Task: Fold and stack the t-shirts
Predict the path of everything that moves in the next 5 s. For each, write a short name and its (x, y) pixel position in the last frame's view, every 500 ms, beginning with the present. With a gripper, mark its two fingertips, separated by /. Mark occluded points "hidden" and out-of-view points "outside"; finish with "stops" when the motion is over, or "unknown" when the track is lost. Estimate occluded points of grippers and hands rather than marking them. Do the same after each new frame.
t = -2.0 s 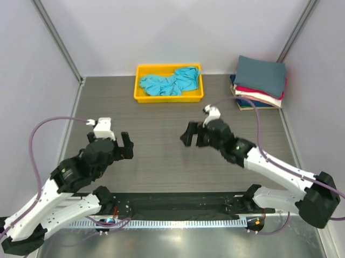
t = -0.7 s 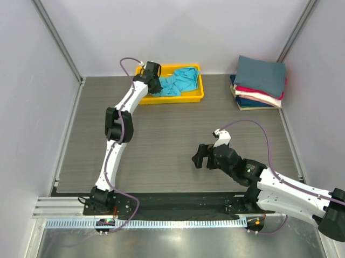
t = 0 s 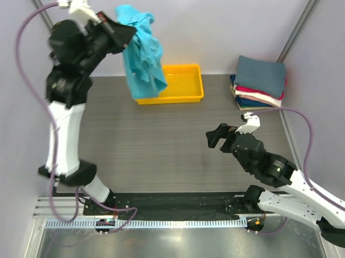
turquoise t-shirt: (142, 54) (156, 141) (178, 158) (178, 158) (178, 158) (178, 158) (178, 158) (178, 158) (178, 158) (179, 157) (185, 154)
yellow plastic bin: (169, 84) (169, 84) (169, 84) (169, 84) (148, 93) (91, 110) (86, 104) stops
robot's left gripper: (137, 29)/(138, 29) (186, 108)/(200, 109) (145, 95)/(164, 92) (130, 95)/(143, 92) (127, 112)/(128, 112) (90, 142)/(90, 140) (91, 130)/(91, 127) (83, 129)/(83, 110) (78, 141)/(84, 122) (98, 150)/(109, 137) (130, 169)/(146, 164)
robot's right gripper: (207, 133)/(226, 135) (220, 136)/(239, 142) (209, 146)/(228, 149) (194, 154)/(213, 154) (196, 154)/(214, 154) (198, 157)/(216, 157) (191, 171)/(208, 169) (172, 194)/(188, 186) (173, 186)/(182, 183) (191, 169)/(191, 169) (234, 129)/(234, 129)

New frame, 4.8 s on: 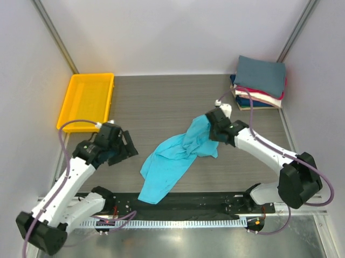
turquoise t-shirt: (179, 156) (190, 153) (190, 153) (190, 153) (193, 149) (197, 139) (192, 129) (231, 156) (182, 150) (185, 148) (185, 148)
robot's left gripper: (122, 159)/(137, 152) (134, 187)/(150, 185) (144, 187)/(158, 186) (144, 184)/(155, 183) (151, 180)/(151, 180) (139, 140)/(139, 140) (89, 95)/(89, 95) (109, 72)/(109, 72) (118, 104)/(125, 104) (117, 101)/(131, 98) (132, 130)/(144, 127)
robot's right gripper: (215, 136)/(215, 136) (243, 129)/(243, 129) (240, 129)/(240, 129) (238, 129)/(238, 129) (238, 130)/(239, 130) (256, 108)/(256, 109) (337, 116)/(337, 116) (332, 57)/(332, 57) (222, 102)/(238, 108) (225, 92)/(243, 98) (214, 123)/(230, 128)

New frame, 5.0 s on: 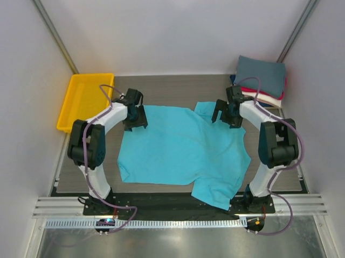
turquoise t-shirt: (185, 148) (183, 137) (181, 131) (180, 127) (180, 127) (180, 127) (180, 127) (180, 127) (179, 126) (178, 121) (178, 115)
robot's left gripper: (133, 130)/(144, 127) (130, 121)/(139, 117) (124, 106)/(134, 101) (115, 144)/(125, 140) (117, 157)/(128, 153) (121, 157)/(126, 155) (121, 154)/(122, 154) (119, 155)/(119, 155) (118, 153)/(118, 153) (116, 143)/(116, 143) (116, 136)/(116, 136)
robot's right gripper: (213, 122)/(229, 127) (205, 102)/(220, 106) (199, 94)/(214, 98) (208, 115)/(226, 120) (213, 150)/(229, 156) (212, 151)/(228, 157) (210, 164)/(226, 170) (219, 170)/(227, 173) (224, 167)/(224, 167) (221, 140)/(221, 140) (219, 106)/(219, 106)

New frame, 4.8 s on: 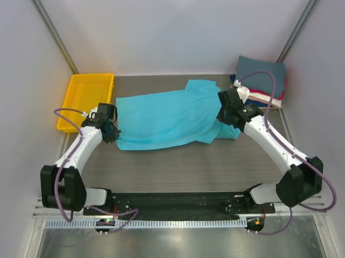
turquoise t-shirt: (178, 116) (178, 113) (178, 113) (178, 113) (178, 113) (178, 113) (178, 113) (179, 119) (179, 131) (179, 136) (180, 137)
robot's left gripper: (115, 139)/(115, 138) (116, 133)/(117, 132) (110, 133)/(118, 126) (113, 148)/(119, 142) (115, 145)/(120, 140) (116, 141)/(120, 138) (119, 137)/(119, 136) (112, 123)/(112, 123) (110, 149)/(111, 149) (105, 158)/(113, 146) (107, 141)/(116, 132)
robot's right gripper: (222, 118)/(222, 118) (214, 98)/(214, 98) (216, 102)/(232, 106) (222, 124)/(235, 131) (223, 124)/(236, 131) (226, 125)/(238, 132) (232, 127)/(232, 128) (240, 115)/(241, 116) (243, 144)/(243, 144) (237, 143)/(248, 157) (213, 97)/(228, 103)

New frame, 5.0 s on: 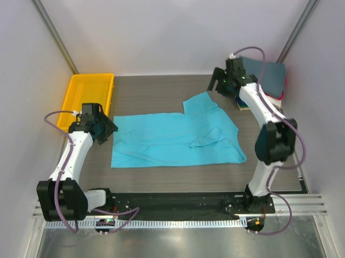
turquoise t-shirt: (180, 137) (180, 137) (180, 137) (180, 137) (180, 137) (180, 137) (180, 138) (179, 140) (180, 146) (180, 146) (178, 143)
robot's left gripper: (108, 138)/(116, 130) (113, 133)/(122, 126) (114, 128)/(123, 121) (115, 118)/(123, 114) (115, 119)/(122, 115) (119, 116)/(119, 116) (122, 119)/(123, 119) (117, 129)/(117, 129) (114, 137)/(116, 136) (113, 138)/(123, 132) (133, 146)/(141, 143)
robot's right gripper: (209, 90)/(224, 95) (202, 91)/(214, 92) (206, 92)/(206, 92) (209, 100)/(209, 100) (210, 100)/(210, 100) (208, 101)/(208, 101) (213, 98)/(213, 98) (223, 112)/(223, 113) (234, 124)/(236, 125) (220, 137)/(233, 143) (207, 138)/(220, 143)

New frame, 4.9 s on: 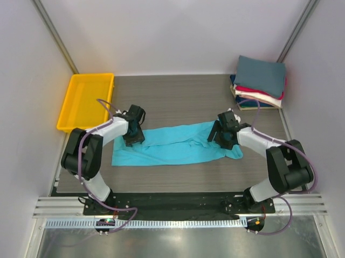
turquoise t-shirt: (178, 145) (175, 136) (182, 140) (183, 140) (184, 139) (184, 139) (184, 139) (184, 139) (184, 139) (184, 137) (184, 124)
robot's left gripper: (132, 146)/(140, 143) (149, 157)/(156, 155) (187, 177)/(194, 175) (177, 174)/(187, 173) (154, 179)/(164, 177) (164, 189)/(175, 188) (164, 193)/(173, 192) (164, 192)/(176, 190) (167, 191)/(176, 190) (170, 188)/(171, 188) (165, 162)/(165, 162)
robot's right gripper: (209, 141)/(221, 147) (194, 111)/(204, 113) (177, 98)/(187, 99) (175, 93)/(186, 96) (186, 84)/(200, 89) (205, 122)/(221, 127) (203, 183)/(215, 187) (204, 187)/(209, 189) (205, 187)/(205, 188) (207, 186)/(207, 187) (208, 154)/(208, 154)

